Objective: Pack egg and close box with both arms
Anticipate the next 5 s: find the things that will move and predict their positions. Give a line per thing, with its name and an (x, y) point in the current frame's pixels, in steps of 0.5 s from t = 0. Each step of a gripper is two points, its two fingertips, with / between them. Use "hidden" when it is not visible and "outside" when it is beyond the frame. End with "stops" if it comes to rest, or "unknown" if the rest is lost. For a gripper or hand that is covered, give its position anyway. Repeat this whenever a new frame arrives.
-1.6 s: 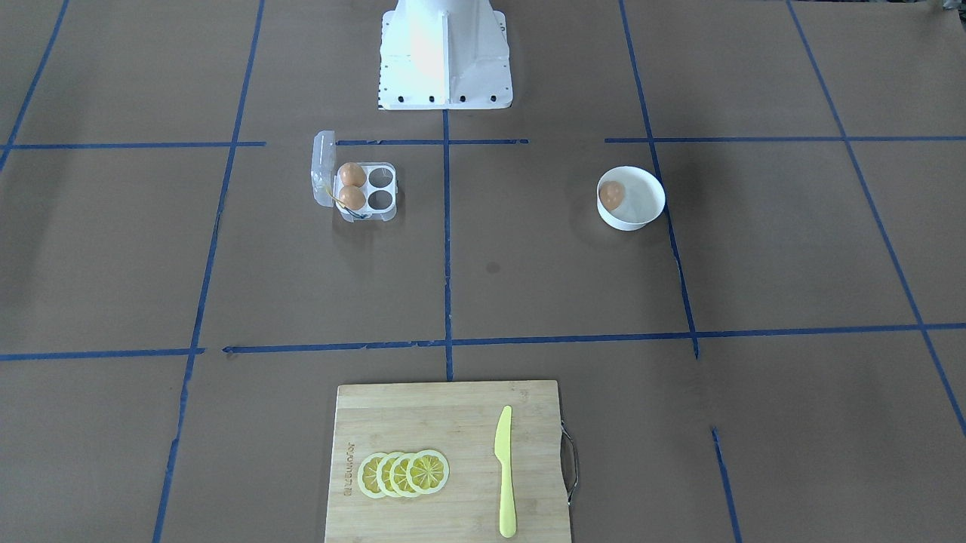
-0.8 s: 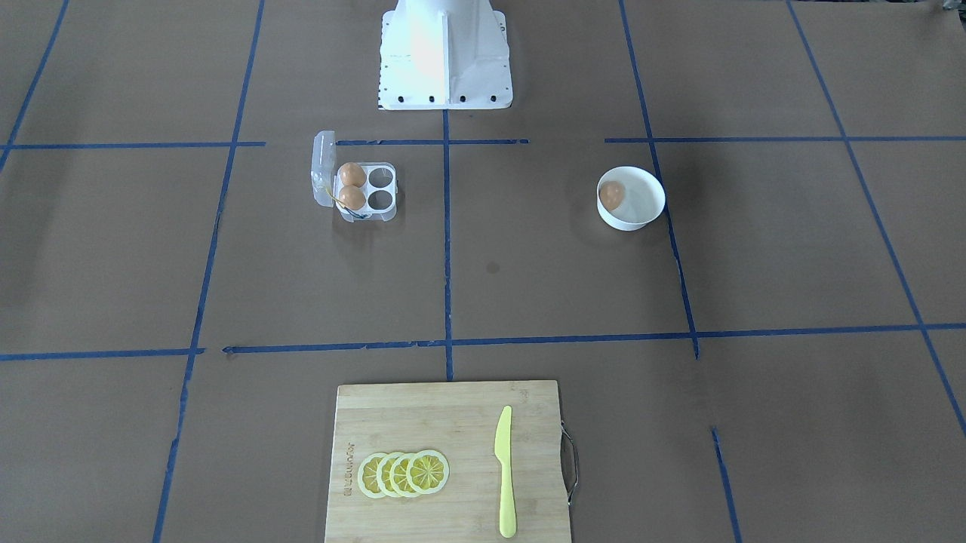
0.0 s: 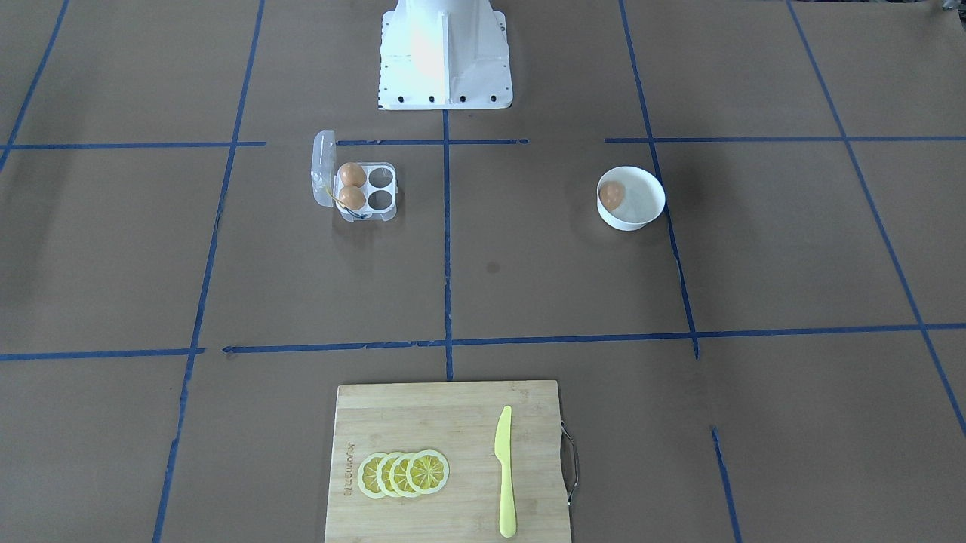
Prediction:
robot's left gripper: outside outside/(947, 232) (831, 252)/(779, 215) (708, 215)/(662, 188) (660, 204)/(624, 188) (652, 204)/(617, 189) (641, 203)/(607, 189) (636, 206)/(602, 192) (632, 209)/(600, 196) (626, 209)/(604, 199) (642, 218)/(618, 206)

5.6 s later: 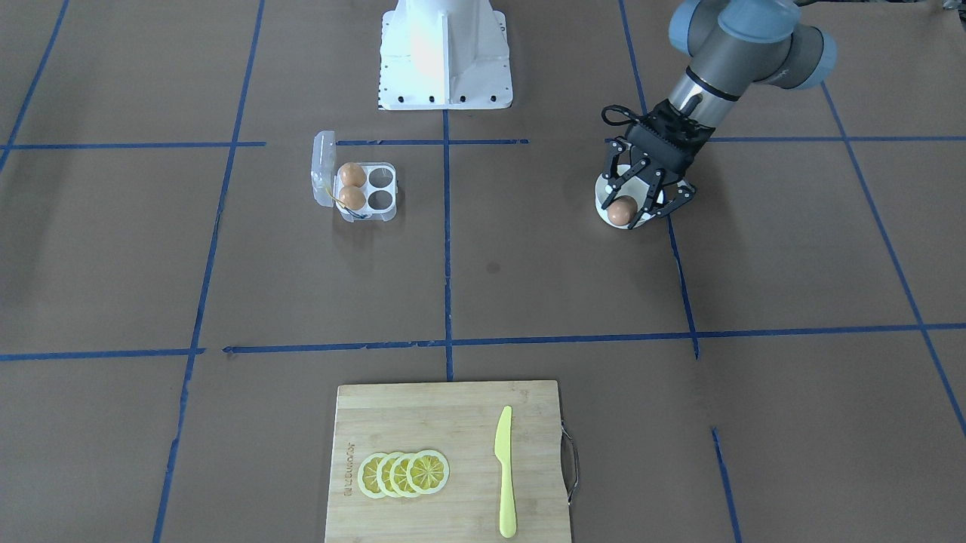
brown egg: (620, 213) (535, 196) (449, 178) (387, 166) (384, 168) stops
robot's left gripper: (573, 231)/(552, 210) (492, 220)/(475, 196) (416, 192)/(403, 171) (384, 180)/(371, 161) (369, 180)/(357, 161) (380, 185)/(356, 148) (385, 199)/(359, 160) (433, 229)/(403, 187) (609, 271)/(556, 232) (871, 281)/(799, 265) outside

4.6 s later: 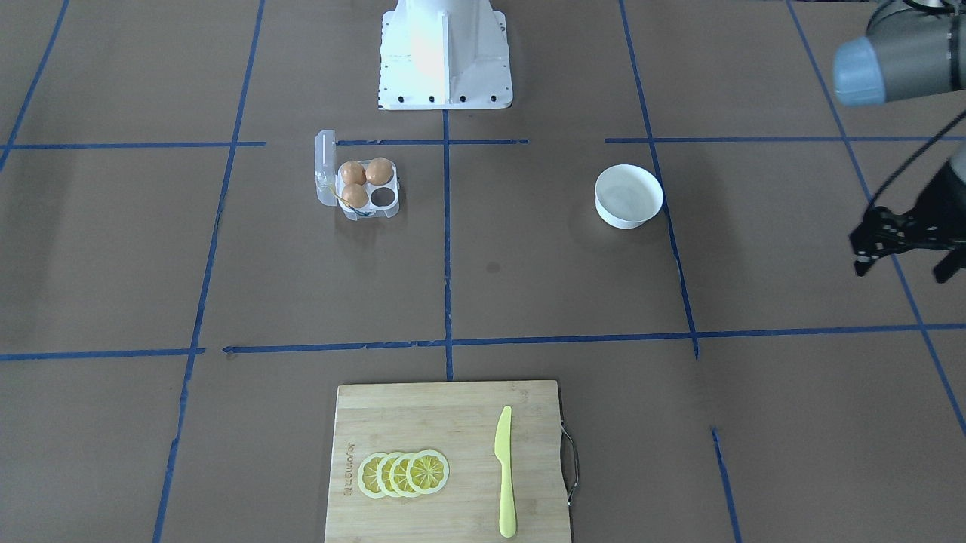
robot's left gripper: (932, 277)/(860, 269) outside outside outside outside outside outside stops
robot's right gripper: outside outside outside outside (94, 239)/(66, 250) (208, 193)/(208, 193) (307, 166)/(306, 166) (345, 167)/(343, 168) (288, 198)/(282, 199) (143, 225)/(134, 227) outside

